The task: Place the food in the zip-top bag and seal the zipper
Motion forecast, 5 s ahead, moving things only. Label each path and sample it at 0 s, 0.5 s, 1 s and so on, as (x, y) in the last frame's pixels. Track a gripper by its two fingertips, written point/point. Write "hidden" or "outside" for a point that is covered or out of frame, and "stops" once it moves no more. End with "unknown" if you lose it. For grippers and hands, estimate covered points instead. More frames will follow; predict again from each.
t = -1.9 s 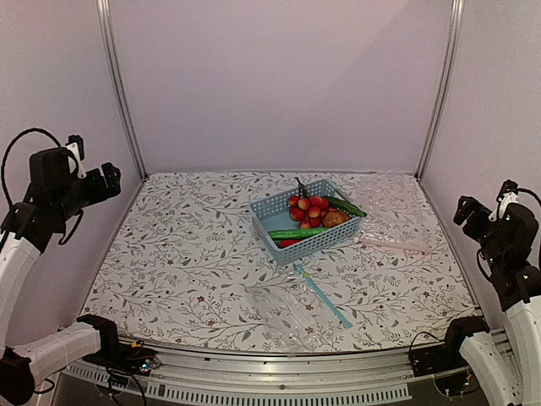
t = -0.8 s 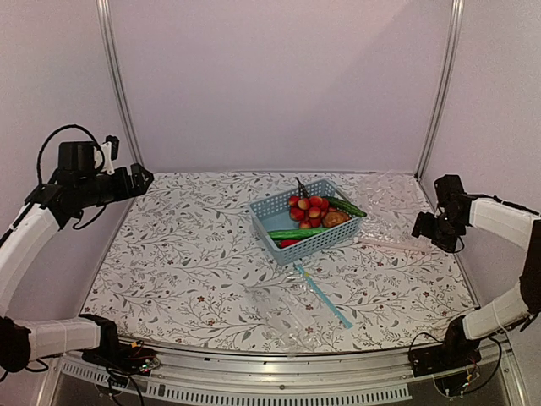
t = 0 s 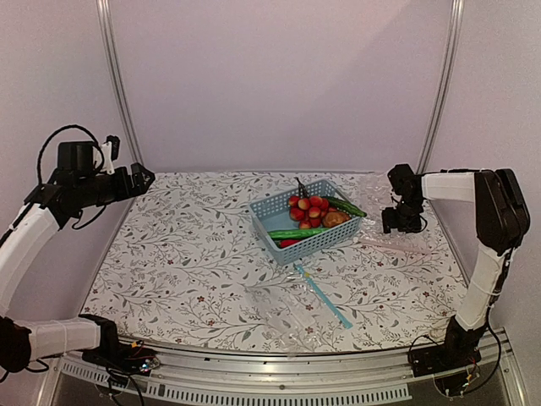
clear zip-top bag with pink zipper: (392, 213) (394, 216) (398, 220) (402, 226) (402, 227) (402, 227) (401, 226) (401, 227) (408, 230) (388, 229) (338, 210)
robot's left gripper: (127, 185)/(154, 177) (130, 187)/(156, 178) (131, 187)/(157, 179) (132, 189)/(158, 180) (132, 189)/(158, 181) (131, 190)/(157, 181) (132, 191)/(158, 182) (135, 191)/(162, 183) (171, 195)/(197, 191) (225, 216)/(250, 222) (248, 205)/(269, 212)
robot's right gripper: (387, 231)/(406, 230) (389, 238)/(403, 239) (397, 240)/(398, 240) (405, 261)/(407, 261) (381, 250)/(400, 250) (367, 261)/(390, 259) (373, 260)/(380, 259) (384, 251)/(384, 251) (393, 237)/(393, 237) (365, 221)/(365, 221) (328, 211)/(328, 211)

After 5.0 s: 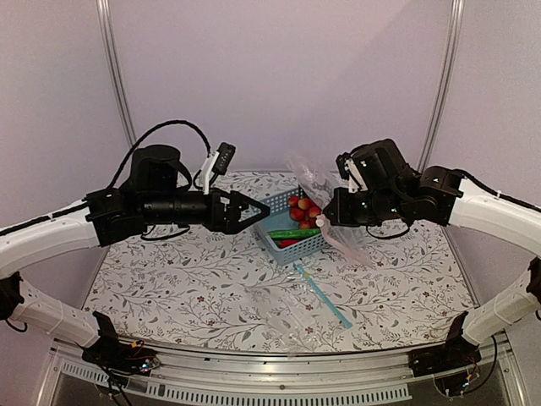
clear zip-top bag with pink zipper: (334, 209) (310, 224) (306, 227) (306, 228) (306, 228) (306, 228) (309, 224) (309, 220) (308, 217) stops
robot's left gripper: (248, 206)/(269, 212) (241, 256)/(261, 256) (245, 269)/(263, 267) (259, 270)/(274, 270) (265, 265)/(277, 264) (272, 267)/(279, 265) (277, 254)/(278, 254) (276, 230)/(277, 229) (272, 230)/(273, 230) stops
robot's right gripper: (324, 213)/(324, 213) (273, 251)/(277, 251) (264, 256)/(280, 256) (288, 239)/(310, 240) (296, 233)/(319, 233) (298, 233)/(321, 233) (302, 237)/(325, 236) (294, 240)/(314, 227) (279, 261)/(298, 237) (282, 247)/(298, 228) (277, 255)/(294, 231)

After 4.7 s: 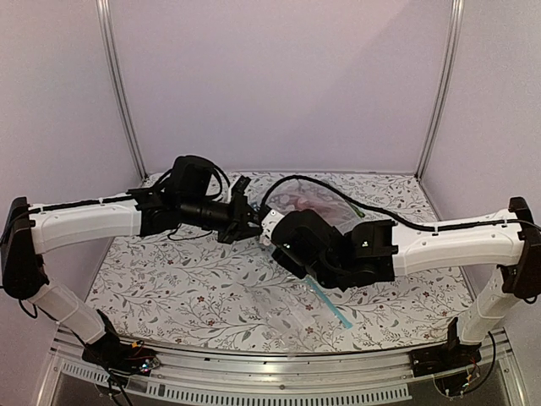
clear zip-top bag with pink zipper: (306, 217) (303, 217) (304, 218) (304, 230) (282, 260) (267, 286) (254, 292) (254, 288) (254, 284) (250, 284) (247, 287)
robot's left gripper: (271, 228)/(271, 227) (270, 226)/(270, 226) (261, 230)/(271, 221) (193, 175)/(215, 169) (190, 145)/(205, 157) (235, 183)/(241, 206) (258, 212)/(260, 236) (255, 217)/(256, 231) (259, 219)/(259, 229) (263, 224)/(263, 225) (260, 230)/(260, 230)
robot's right gripper: (280, 246)/(297, 225) (280, 247)/(295, 227) (283, 238)/(283, 238) (286, 216)/(286, 216) (291, 240)/(291, 240) (282, 248)/(282, 248) (267, 247)/(267, 247) (271, 238)/(271, 238) (272, 240)/(272, 240) (271, 240)/(271, 240) (271, 242)/(282, 229)

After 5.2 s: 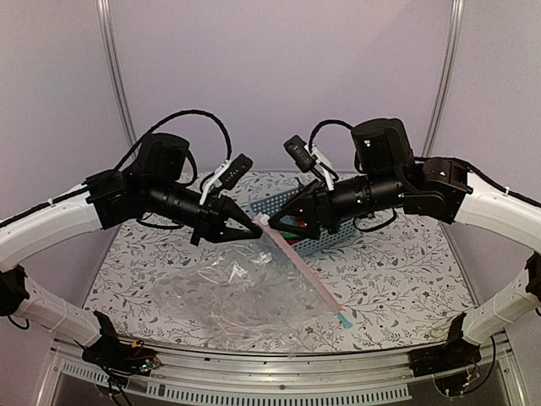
clear zip-top bag with pink zipper: (247, 289) (247, 293) (247, 293) (247, 292) (246, 288) (244, 283) (242, 278) (241, 273) (240, 268) (239, 264) (237, 258)
robot's left gripper: (260, 233)/(260, 233) (260, 238)/(260, 238) (259, 237)/(259, 237) (258, 234)/(258, 234) (255, 228)/(255, 228) (251, 222)/(251, 222) (246, 216)/(246, 216) (243, 211)/(243, 211) (240, 206)/(240, 206) (237, 202)/(237, 202) (232, 196)/(232, 196)
robot's right gripper: (270, 224)/(281, 212) (260, 232)/(265, 223) (261, 230)/(262, 227) (261, 227)/(262, 226) (262, 226)/(263, 225) (263, 226)/(264, 225) (263, 227)/(264, 226) stops

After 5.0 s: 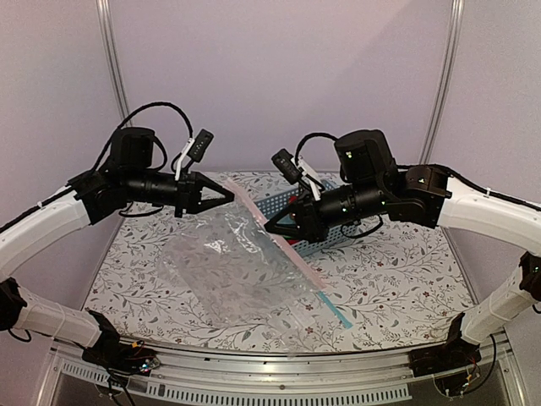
clear zip-top bag with pink zipper: (237, 258) (233, 253) (227, 247) (219, 241) (212, 235) (208, 231) (210, 226) (221, 227) (228, 236) (233, 243) (233, 244)
robot's left gripper: (232, 195)/(232, 195) (227, 191)/(227, 191) (221, 187)/(221, 187) (213, 181)/(213, 181) (203, 174)/(203, 174) (197, 171)/(197, 171) (194, 169)/(194, 169) (216, 186)/(216, 186) (221, 196)/(221, 196) (225, 201)/(225, 201) (226, 204)/(226, 204)
robot's right gripper: (267, 229)/(268, 228) (268, 229)/(269, 228) (269, 229)/(270, 228) (270, 230)/(271, 229) (272, 232)/(273, 231) (273, 234)/(274, 233) (275, 234)/(276, 233) (287, 217)/(305, 203) (282, 227)/(304, 212) (283, 226)/(302, 216) (280, 228)/(297, 218)

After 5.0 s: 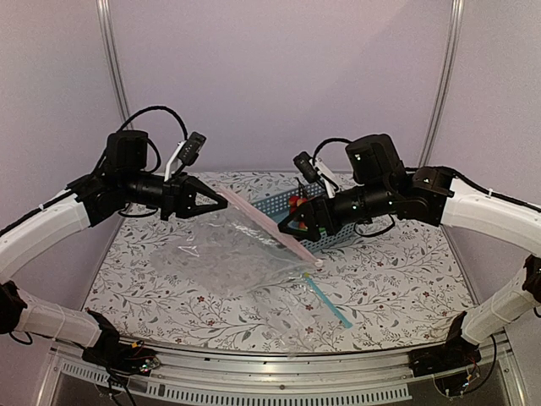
clear zip-top bag with pink zipper: (233, 244) (234, 245) (235, 247) (236, 249) (244, 238) (256, 221) (250, 220) (246, 221) (244, 220) (245, 222) (242, 219)
robot's left gripper: (226, 204)/(226, 204) (226, 204)/(226, 204) (226, 204)/(226, 204) (227, 204)/(227, 204) (228, 197)/(228, 205) (182, 150)/(199, 158) (226, 205)/(243, 198) (232, 208)/(247, 202) (234, 207)/(245, 204) (230, 215)/(234, 214) (223, 204)/(223, 204)
robot's right gripper: (280, 228)/(297, 218) (279, 230)/(295, 221) (277, 234)/(289, 225) (267, 241)/(271, 237) (258, 236)/(258, 236) (276, 206)/(276, 206) (253, 213)/(253, 213) (247, 216)/(247, 216) (248, 213)/(248, 213) (256, 211)/(256, 211) (269, 207)/(269, 207)

